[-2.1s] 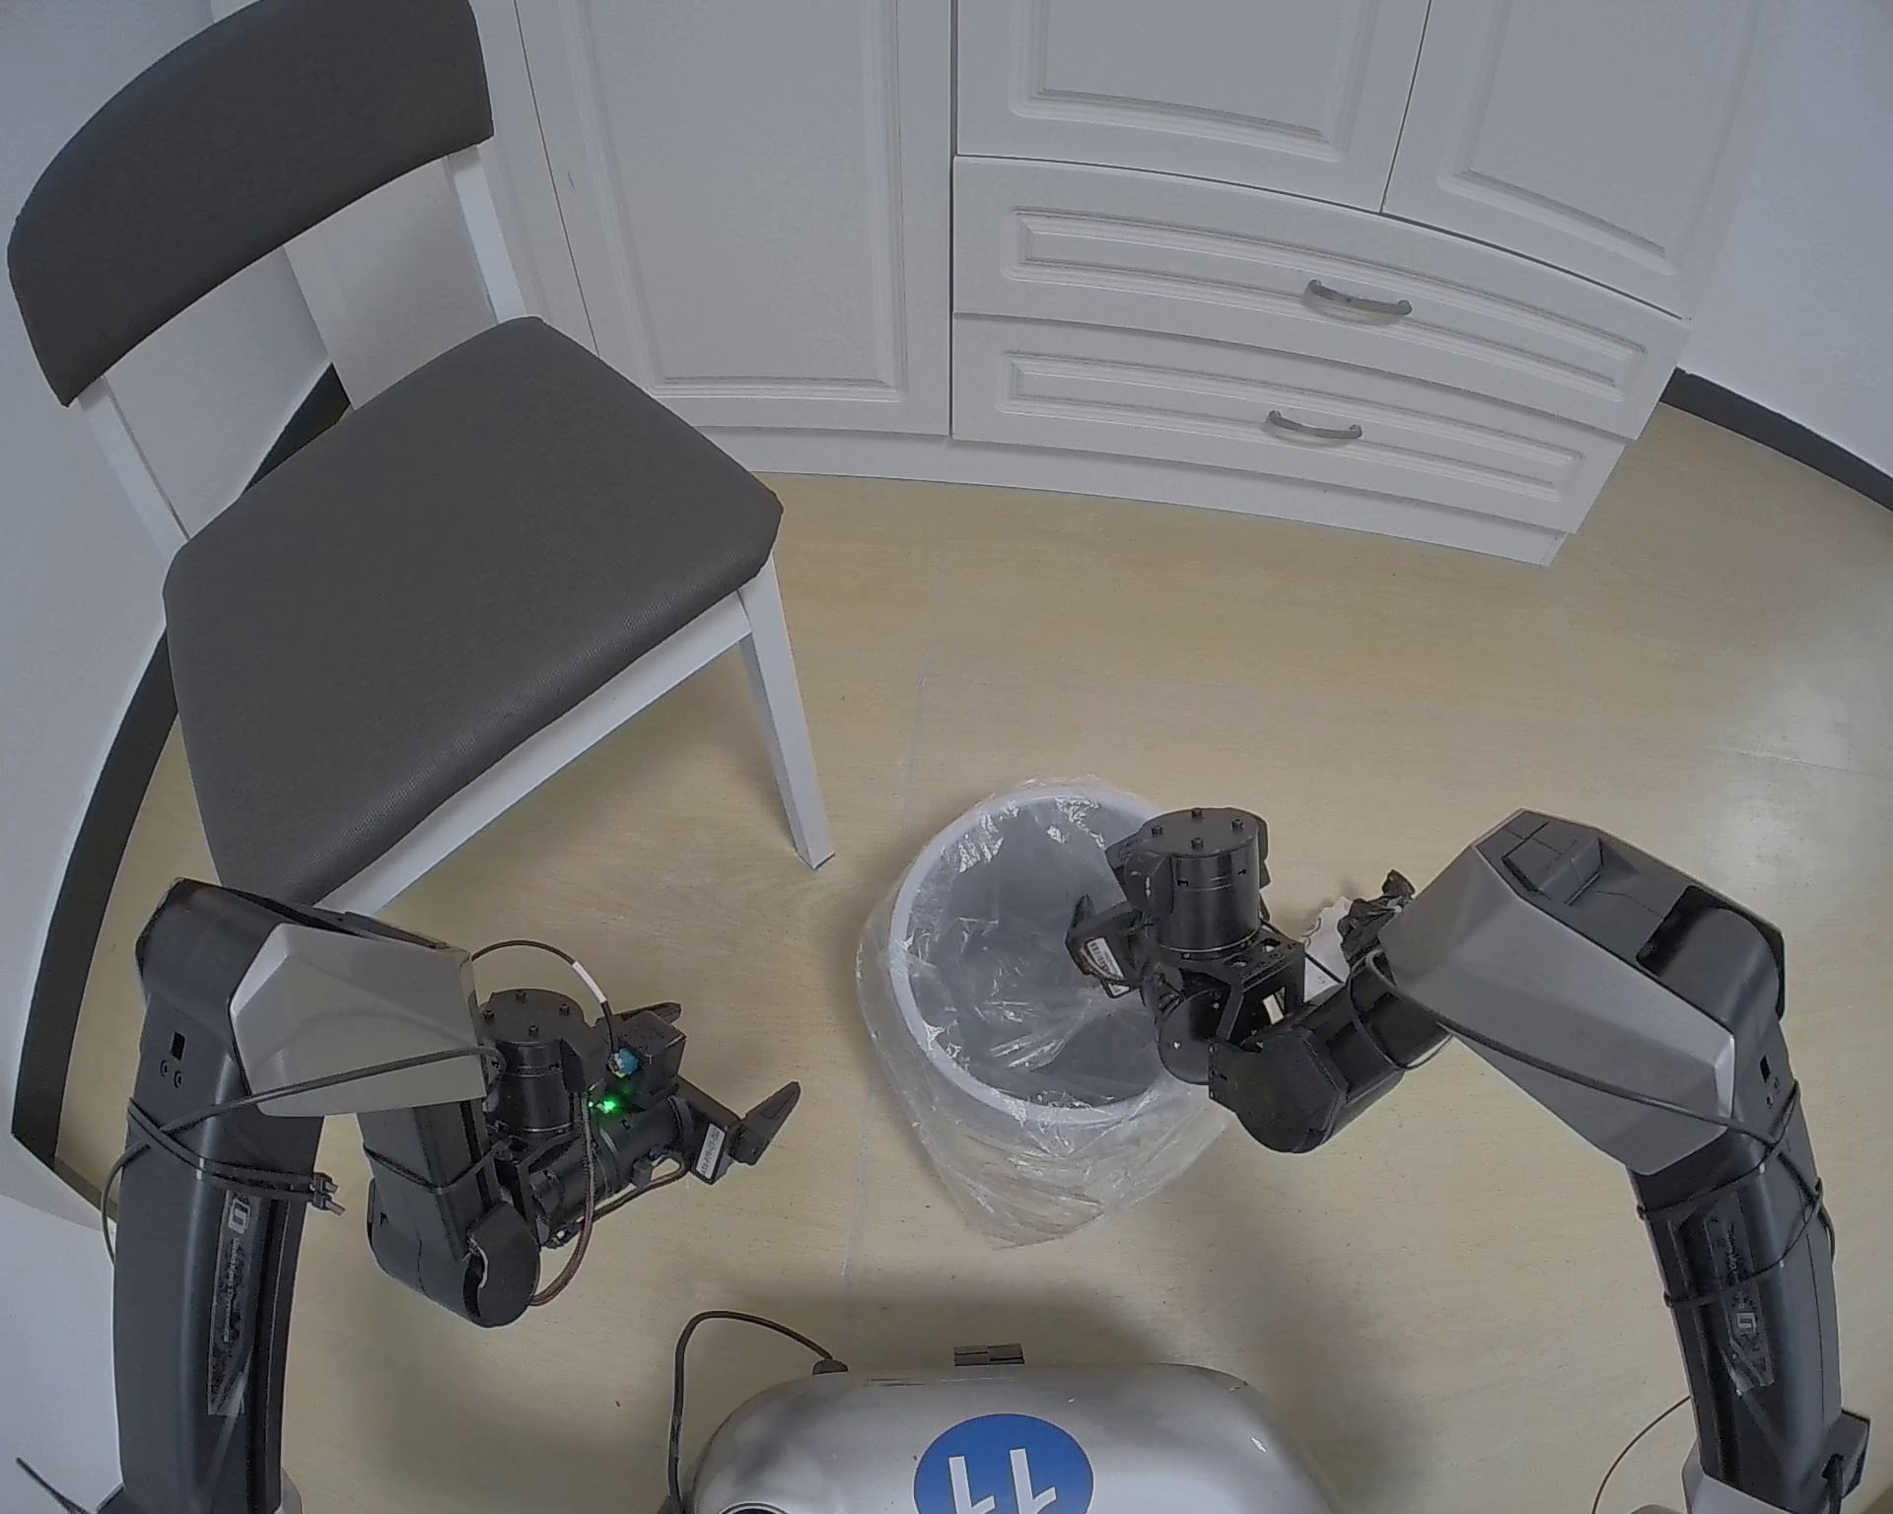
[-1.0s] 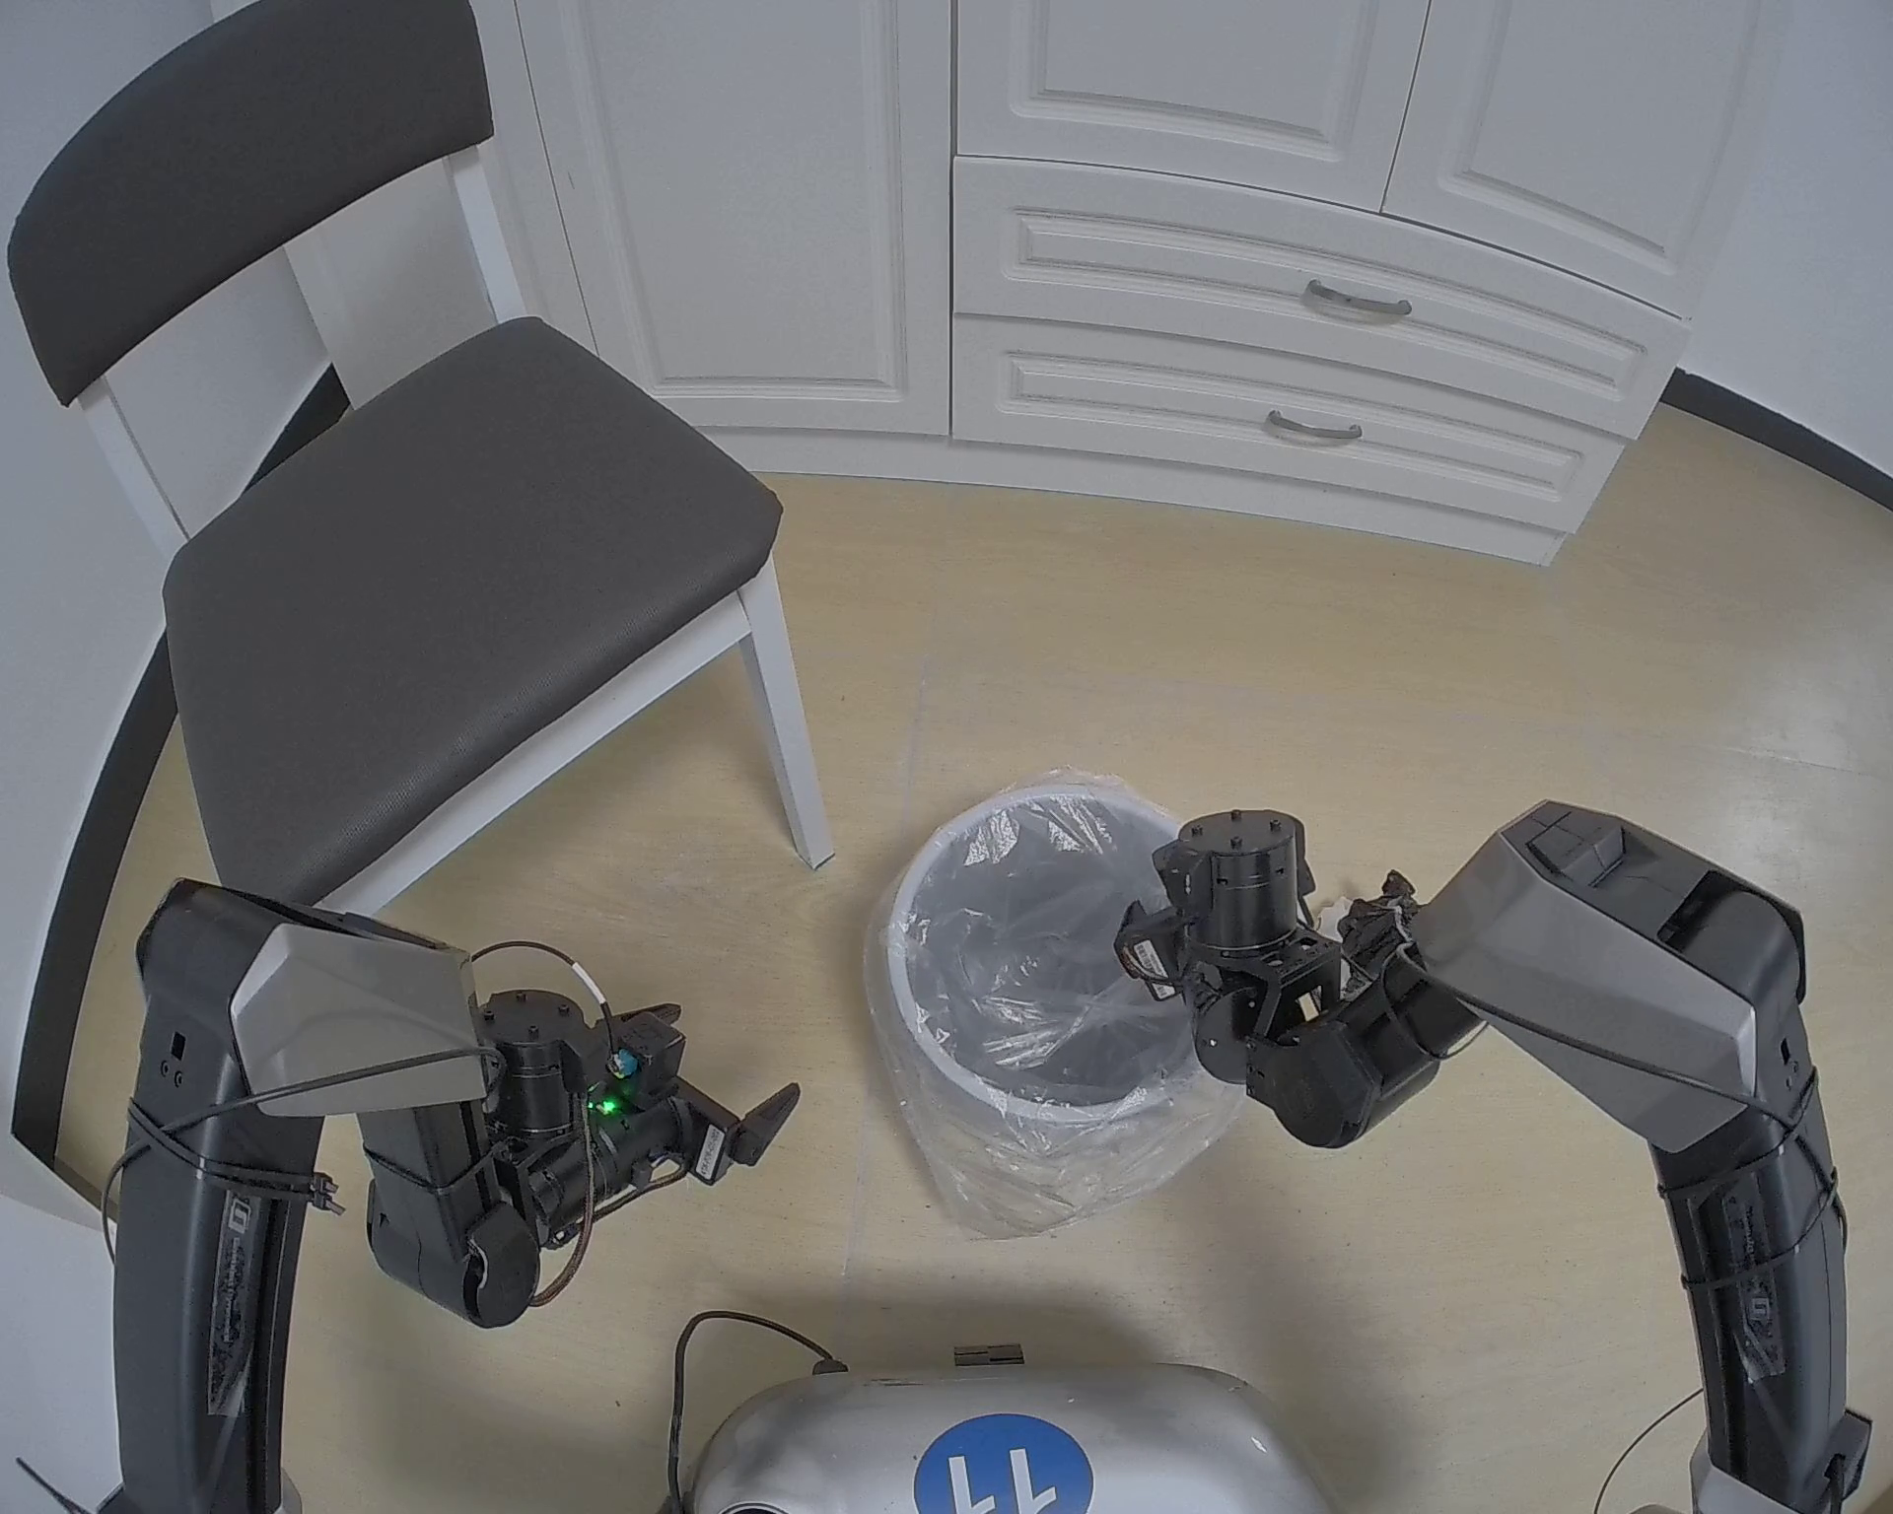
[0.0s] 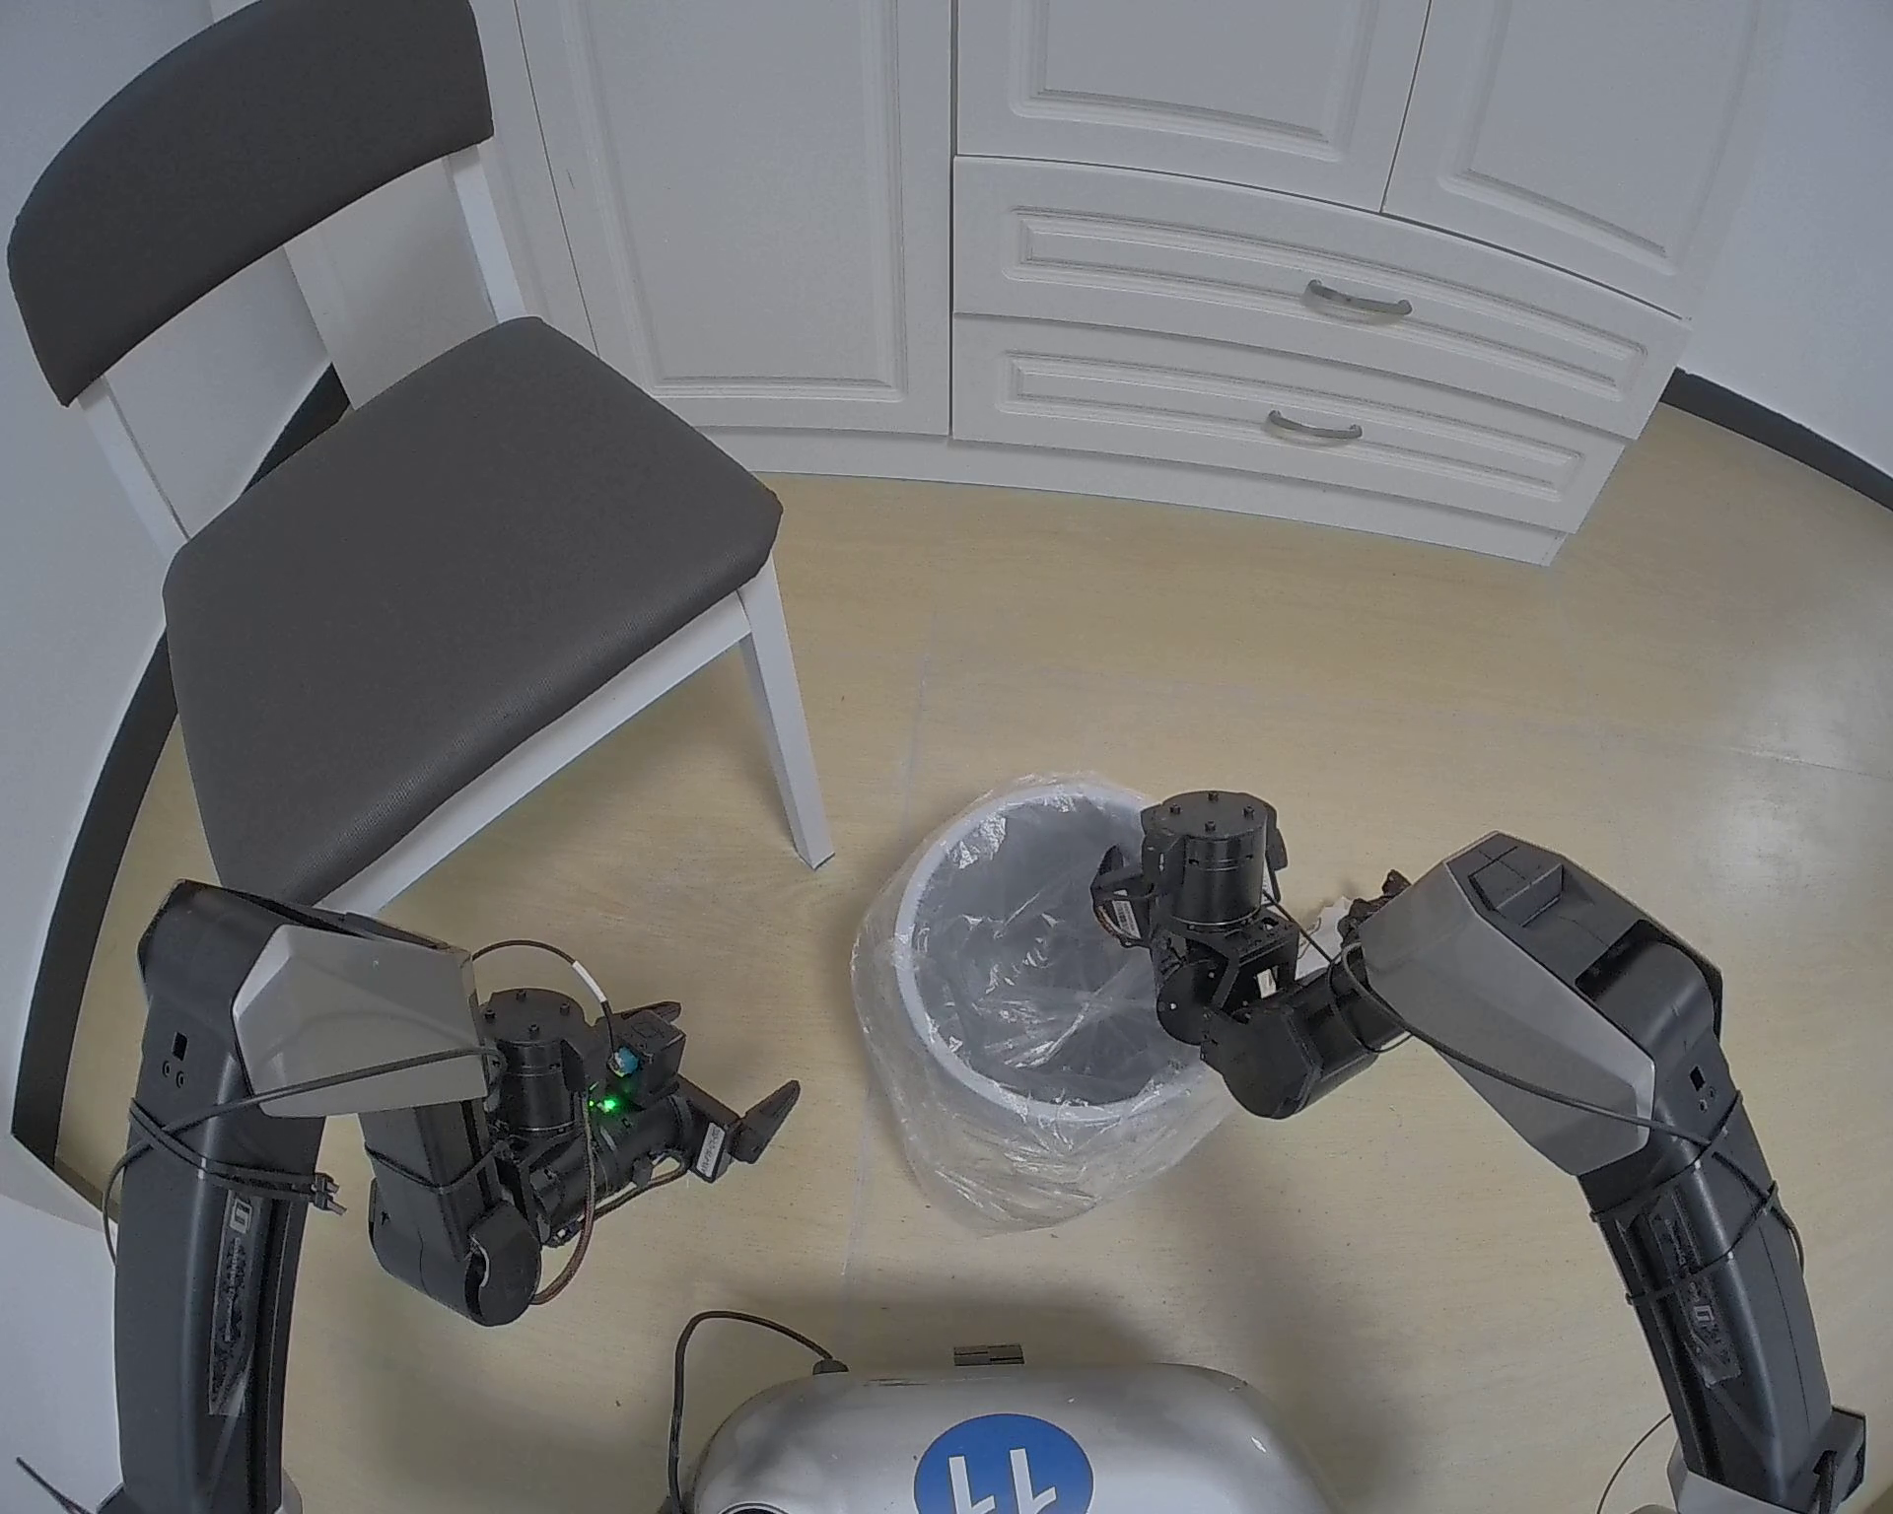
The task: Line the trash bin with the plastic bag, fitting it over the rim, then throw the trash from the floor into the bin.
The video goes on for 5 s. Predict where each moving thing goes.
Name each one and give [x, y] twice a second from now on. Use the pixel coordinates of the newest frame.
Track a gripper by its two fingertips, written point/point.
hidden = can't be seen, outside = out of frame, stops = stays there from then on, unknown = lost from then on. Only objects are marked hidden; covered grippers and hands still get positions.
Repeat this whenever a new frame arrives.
robot's left gripper: [674, 1014]/[788, 1088] [676, 1006]/[790, 1079] [732, 913]/[845, 976] [794, 913]/[894, 971] [809, 898]/[906, 958] [770, 963]/[872, 1029] [747, 899]/[863, 976] [726, 860]/[859, 951] [674, 986]/[809, 1083] [560, 1022]/[700, 1119] [515, 1033]/[660, 1132]
robot's right gripper: [1123, 851]/[1247, 814] [1160, 913]/[1291, 848] [1254, 879]/[1407, 827] [1357, 903]/[1492, 871] [1342, 936]/[1466, 907] [1285, 988]/[1404, 954] [1206, 1043]/[1316, 1005] [1187, 1044]/[1296, 1015] [1255, 1033]/[1367, 994] [1390, 947]/[1513, 892] [1516, 895]/[1651, 843]

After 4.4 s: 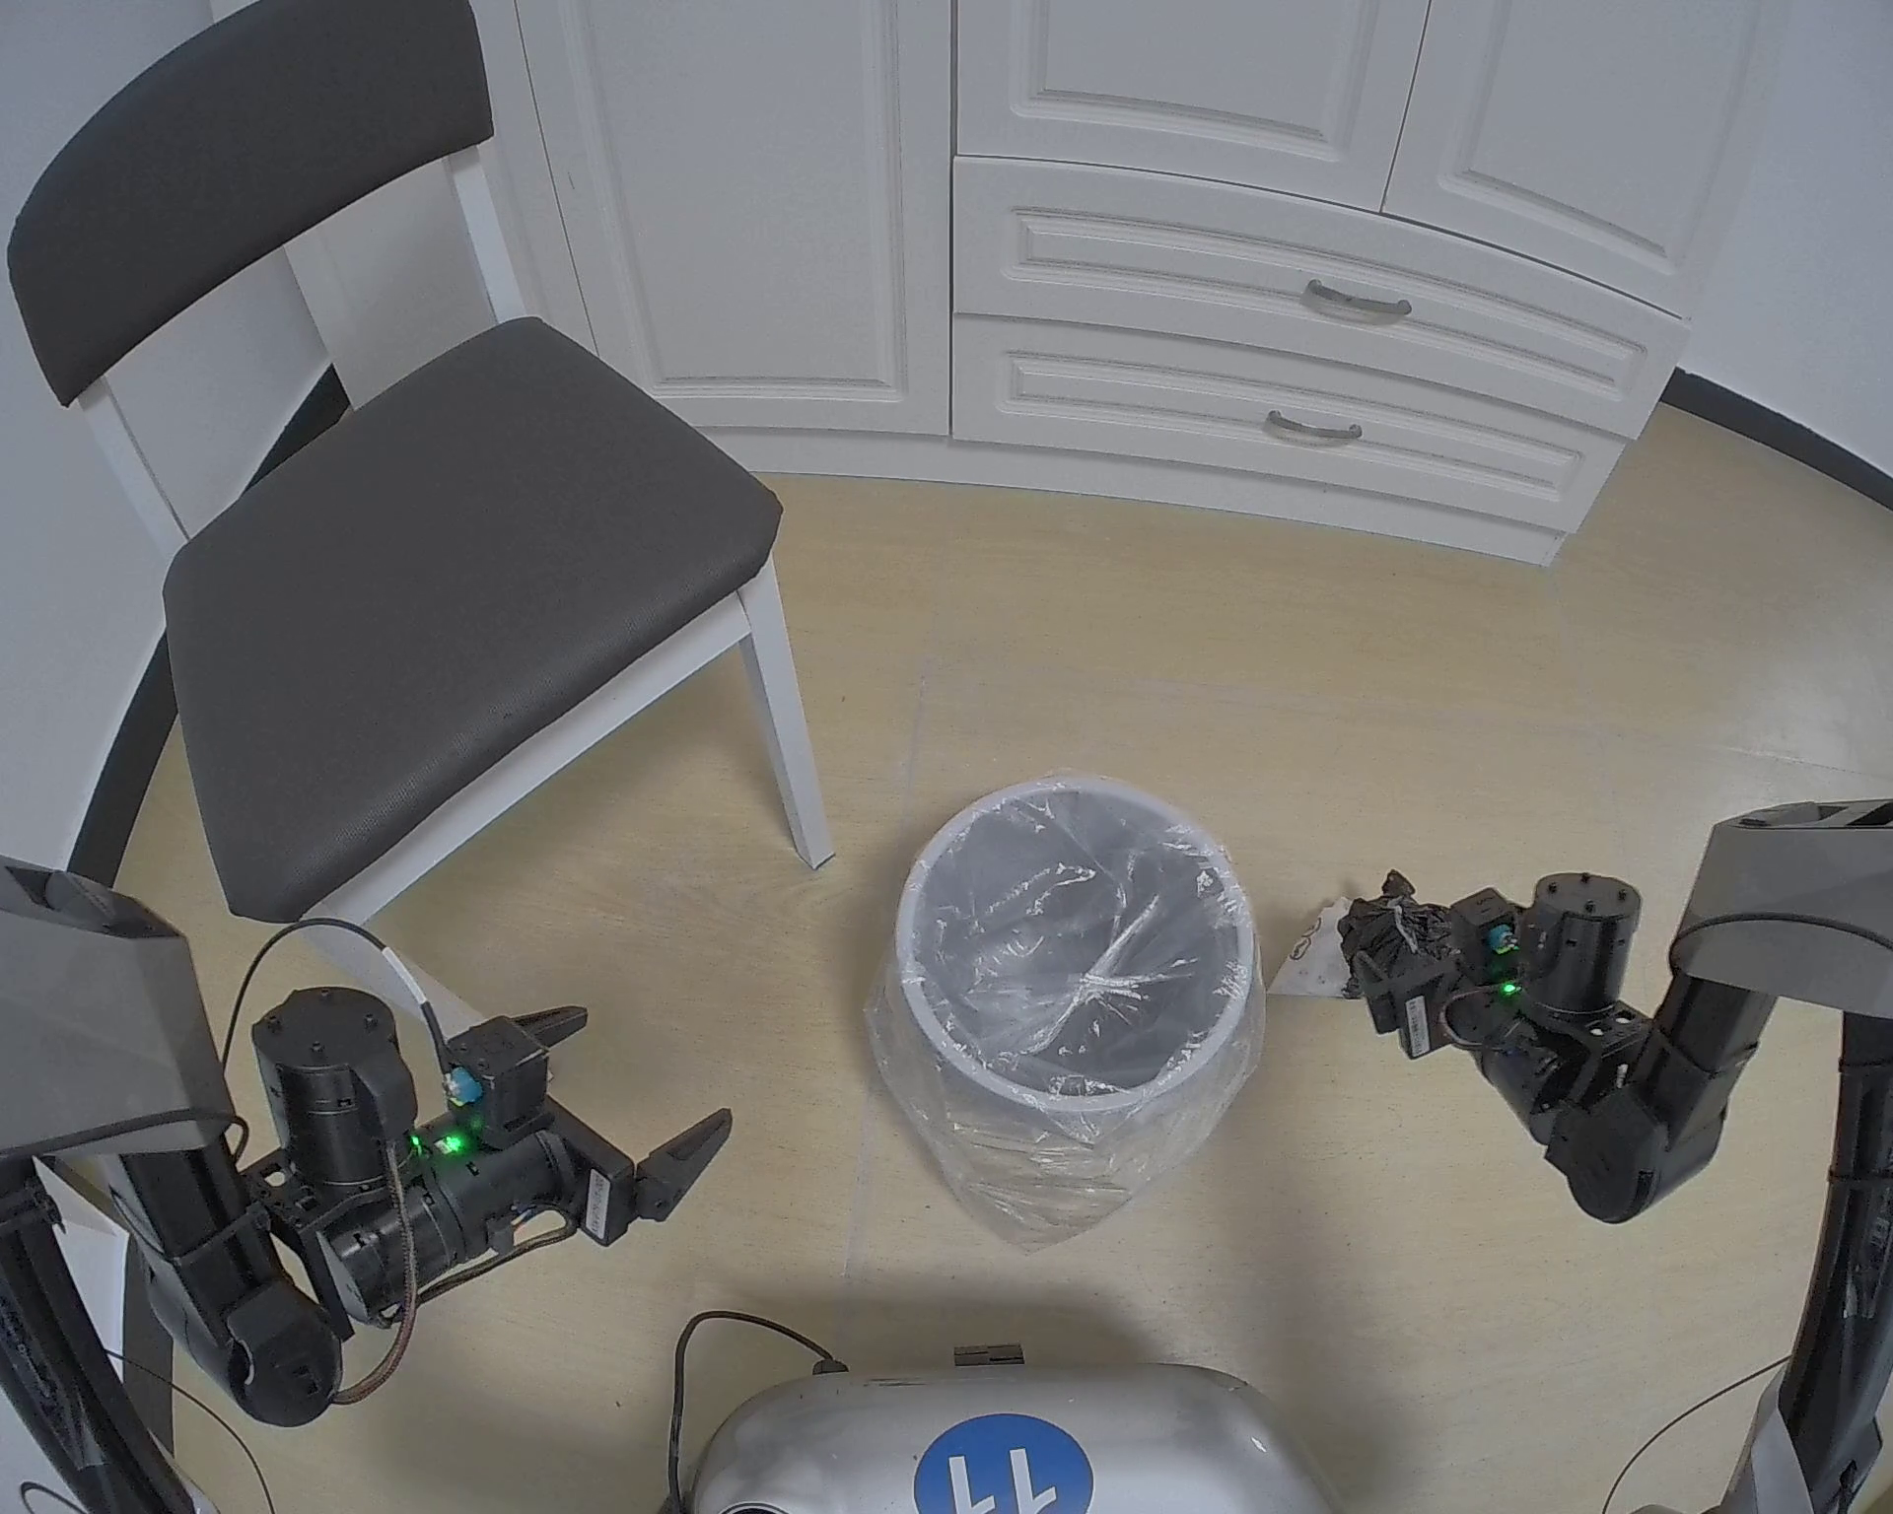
crumpled black and white wrapper: [1372, 943] [1372, 943] [1372, 943] [1372, 943] [1372, 943] [1372, 943] [1372, 943] [1370, 944] [1358, 946] [1347, 909] [1368, 800]
robot's left gripper: [581, 1022]/[720, 1118] [517, 1052]/[660, 1152] [505, 934]/[663, 1040] [354, 741]/[535, 825] [236, 673]/[417, 726] [241, 689]/[426, 745] [243, 702]/[430, 765] [237, 717]/[428, 784] [214, 721]/[404, 764] [174, 724]/[355, 757] [78, 757]/[245, 780]
robot's right gripper: [1365, 960]/[1486, 907] [1481, 919]/[1613, 861] [1610, 808]/[1757, 776] [1652, 754]/[1790, 738] [1529, 780]/[1662, 770] [1444, 812]/[1553, 845] [1407, 895]/[1509, 926] [1374, 896]/[1462, 944] [1369, 926]/[1421, 957] [1387, 925]/[1393, 929] [1440, 779]/[1446, 784]

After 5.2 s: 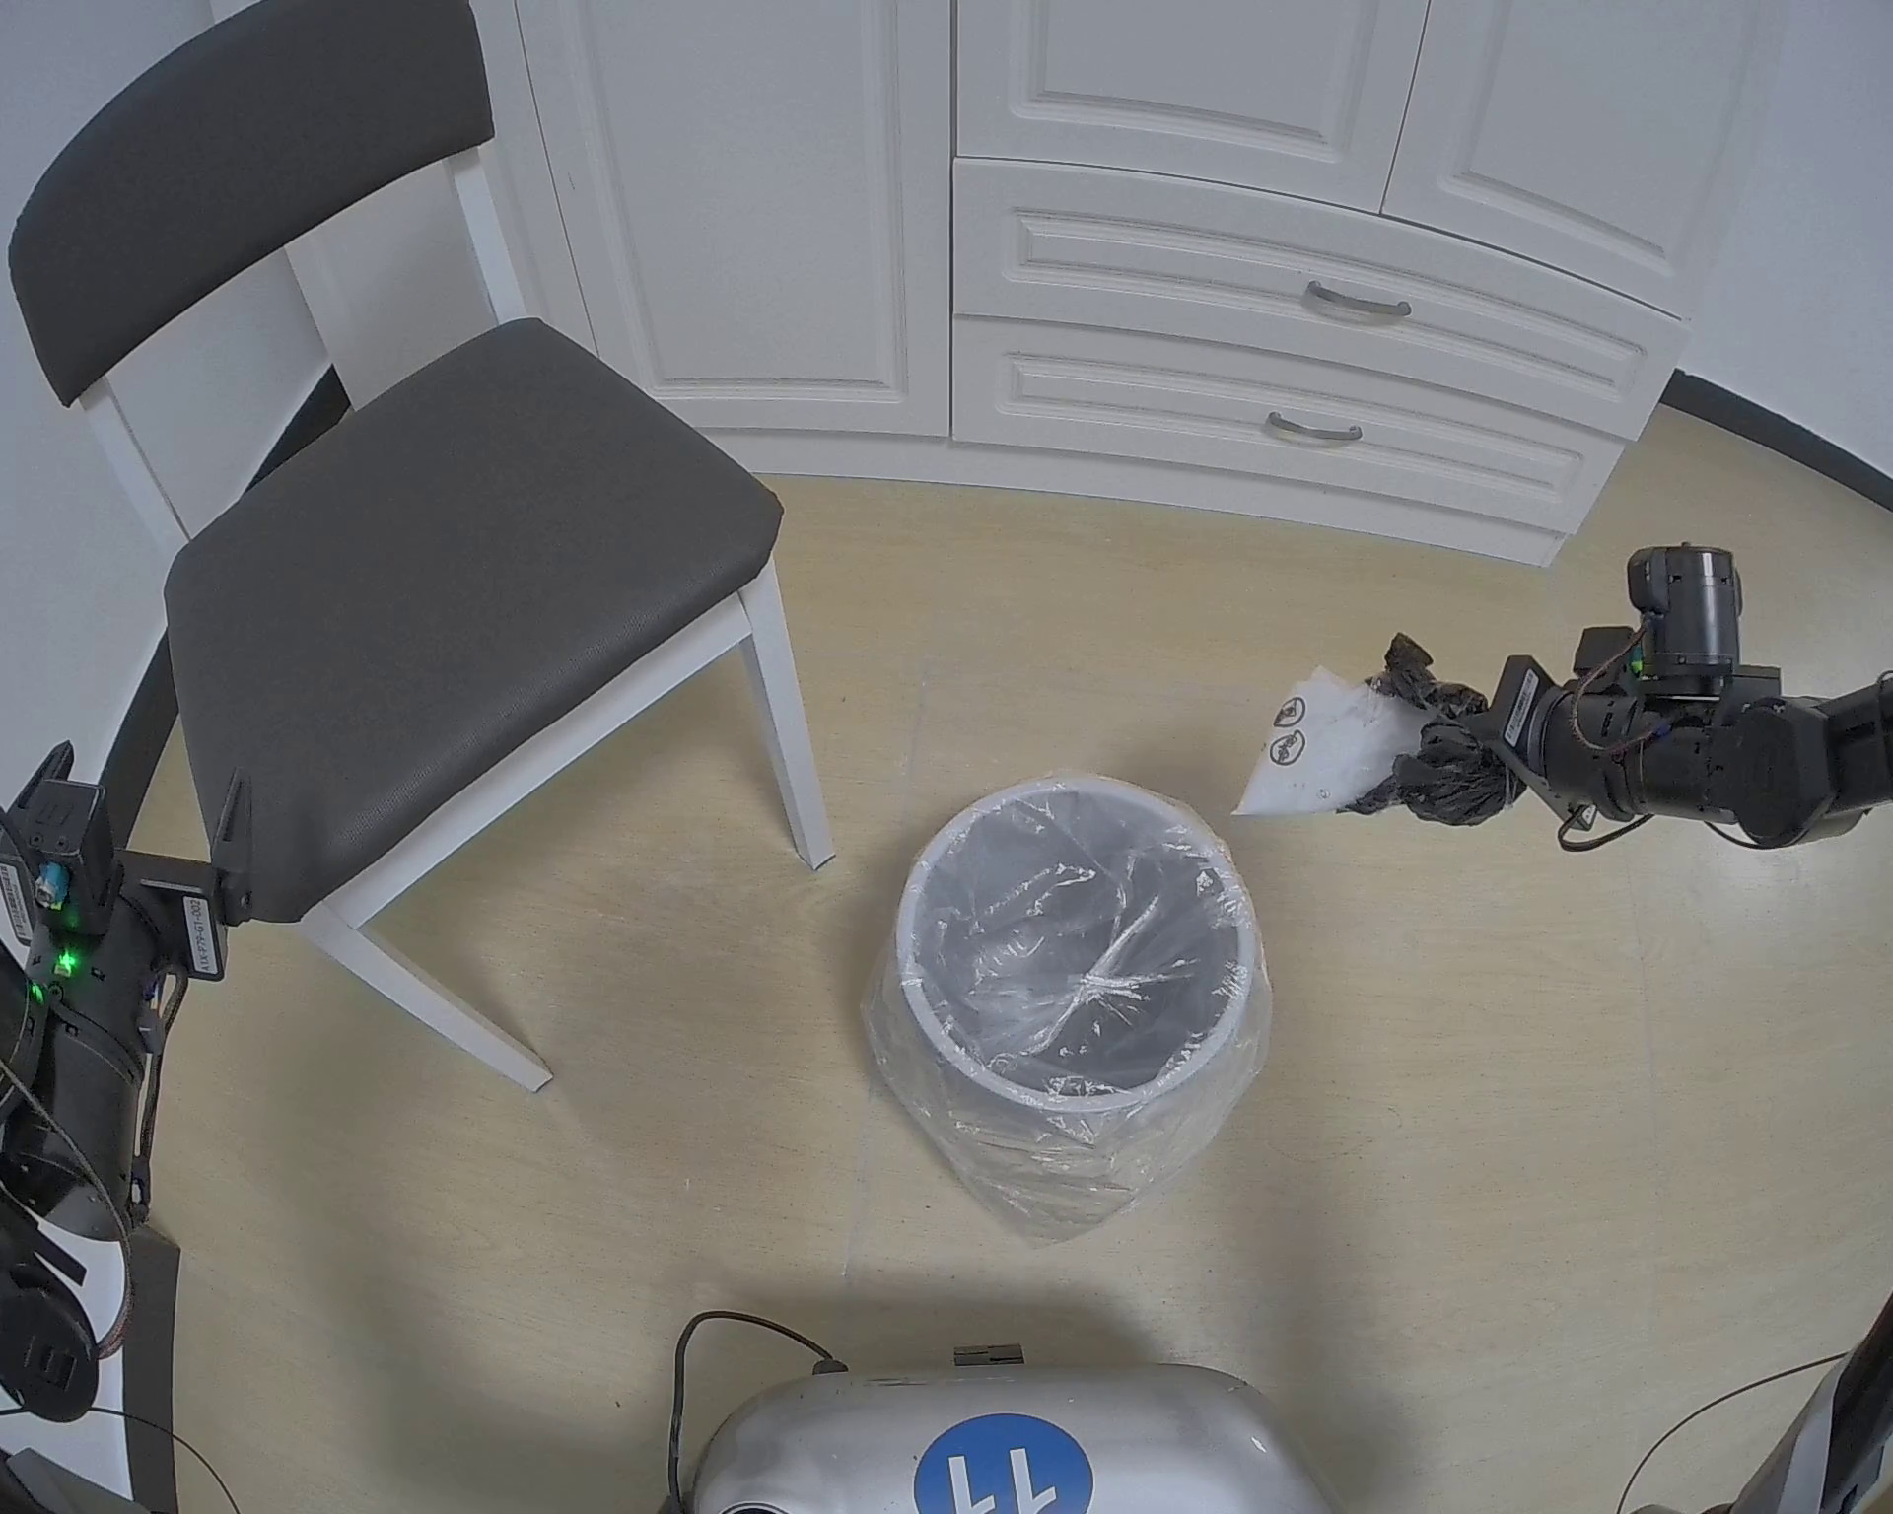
crumpled black and white wrapper: [1378, 748] [1267, 801] [1170, 857] [1124, 879] [1100, 941] [1099, 993] [1090, 1005] [1081, 1018] [1084, 1014] [1104, 1002] [1109, 1000]
robot's left gripper: [68, 762]/[233, 784] [47, 748]/[212, 773] [28, 715]/[199, 747] [20, 705]/[192, 734] [15, 701]/[186, 728] [11, 699]/[183, 723] [10, 701]/[180, 726] [9, 701]/[179, 725] [2, 700]/[170, 721] [1, 700]/[169, 721] [81, 729]/[257, 779]
robot's right gripper: [1449, 737]/[1455, 743] [1374, 756]/[1381, 761] [1234, 832]/[1244, 835] [1189, 852]/[1199, 854] [1158, 920]/[1169, 921] [1135, 981]/[1145, 982] [1113, 983]/[1123, 984] [1092, 978]/[1154, 984] [1047, 954]/[1192, 970] [1062, 919]/[1214, 934] [1177, 926]/[1341, 900]

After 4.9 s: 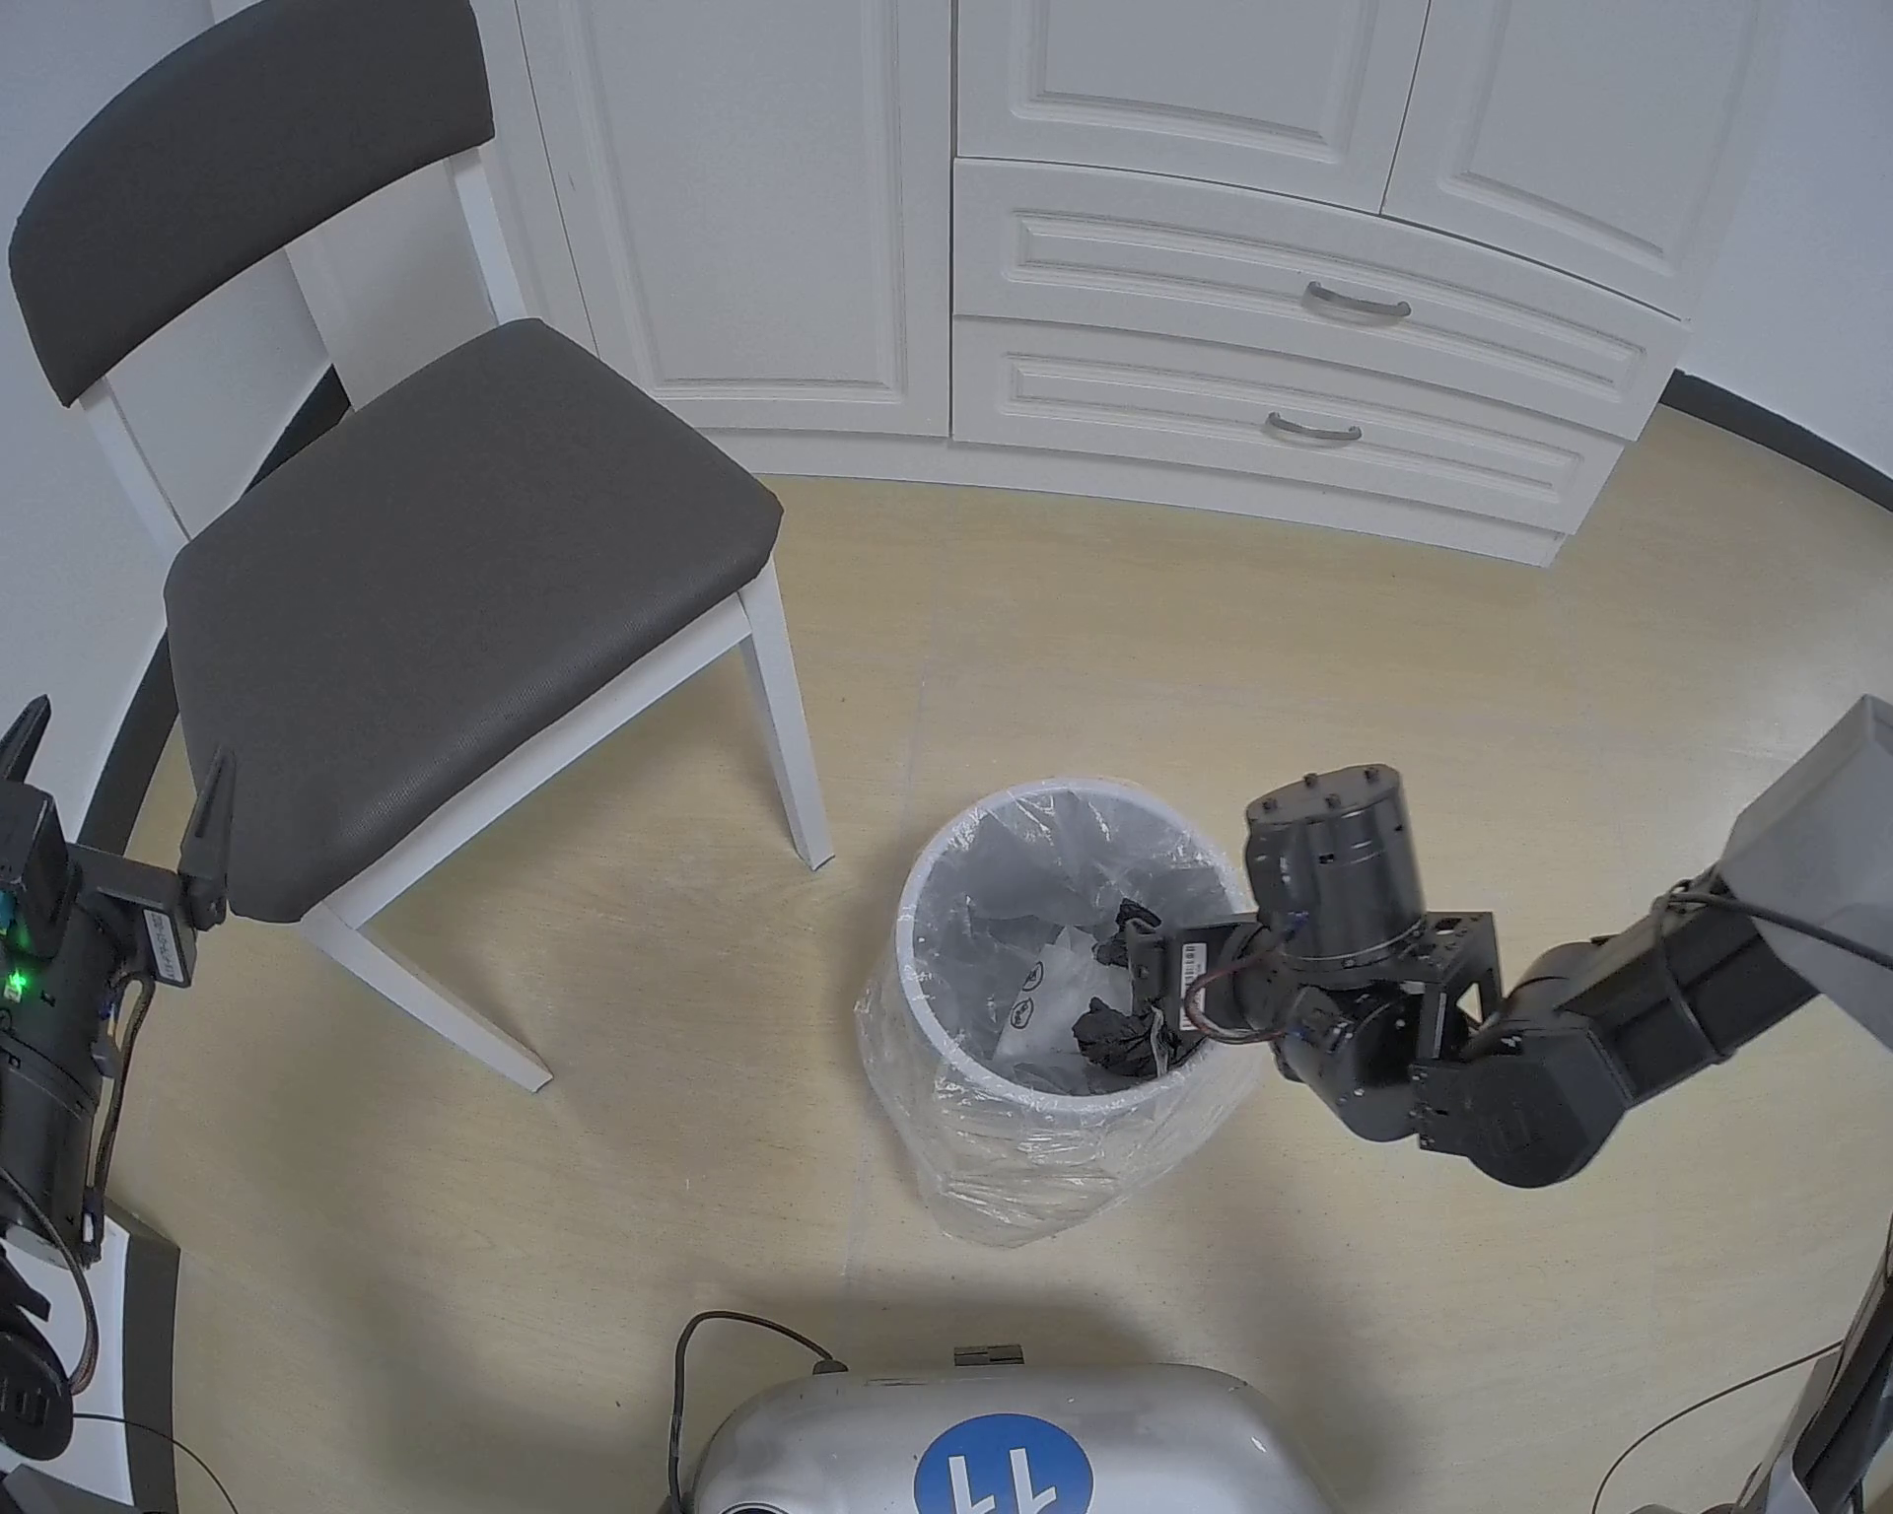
robot's left gripper: [47, 716]/[220, 758] [211, 792]/[398, 875] [163, 749]/[345, 795] [7, 721]/[166, 742] outside/[19, 810] outside outside outside outside [0, 1239]/[123, 1268] [49, 1246]/[177, 1302]
robot's right gripper: [1144, 927]/[1307, 911] [1336, 785]/[1497, 753] [1486, 791]/[1629, 774] [1643, 715]/[1782, 727] [1825, 851]/outside outside outside outside [1807, 1241]/outside [1773, 1278]/[1870, 1204] [1762, 1289]/[1864, 1220]

